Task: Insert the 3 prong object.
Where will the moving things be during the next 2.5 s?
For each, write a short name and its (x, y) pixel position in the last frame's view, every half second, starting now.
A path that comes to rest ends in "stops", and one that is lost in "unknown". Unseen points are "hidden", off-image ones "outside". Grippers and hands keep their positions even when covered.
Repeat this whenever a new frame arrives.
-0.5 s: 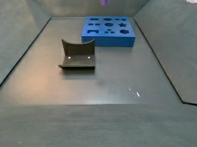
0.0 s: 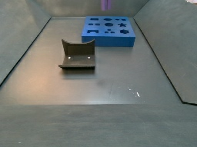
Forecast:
purple three-prong peg: (106, 4) (109, 8) (107, 12) (109, 13) (110, 14) (112, 15)

